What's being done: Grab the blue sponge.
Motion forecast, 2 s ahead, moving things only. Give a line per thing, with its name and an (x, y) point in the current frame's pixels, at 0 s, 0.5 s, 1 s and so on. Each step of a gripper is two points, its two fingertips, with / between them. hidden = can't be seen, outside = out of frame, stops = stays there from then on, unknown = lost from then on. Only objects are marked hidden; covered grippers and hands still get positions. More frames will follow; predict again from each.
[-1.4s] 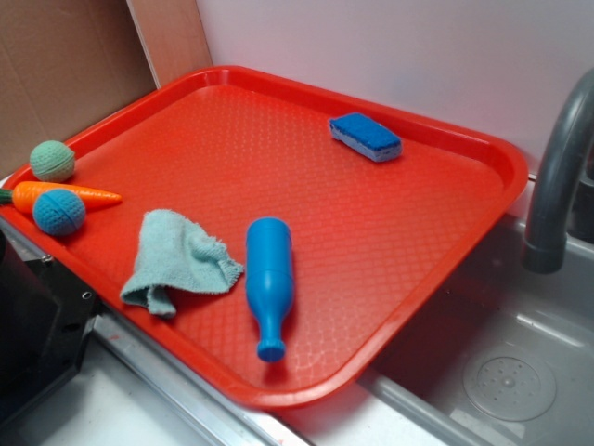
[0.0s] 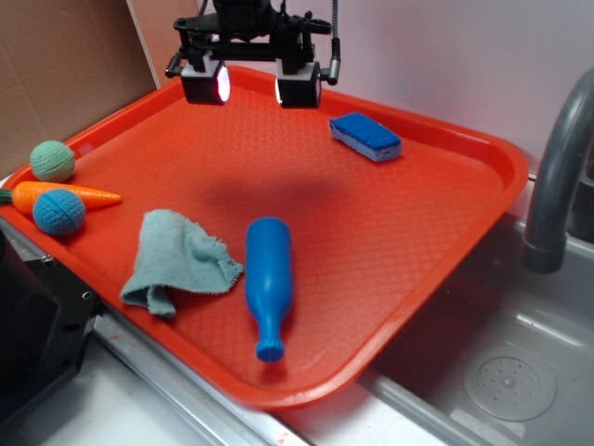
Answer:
blue sponge: (366, 137) (366, 137) (366, 137) (340, 146) (294, 145)
robot's right gripper: (225, 100)/(298, 101) (258, 90)/(330, 86) (307, 115)/(376, 109) (336, 140)/(399, 138) (238, 99)/(286, 100)

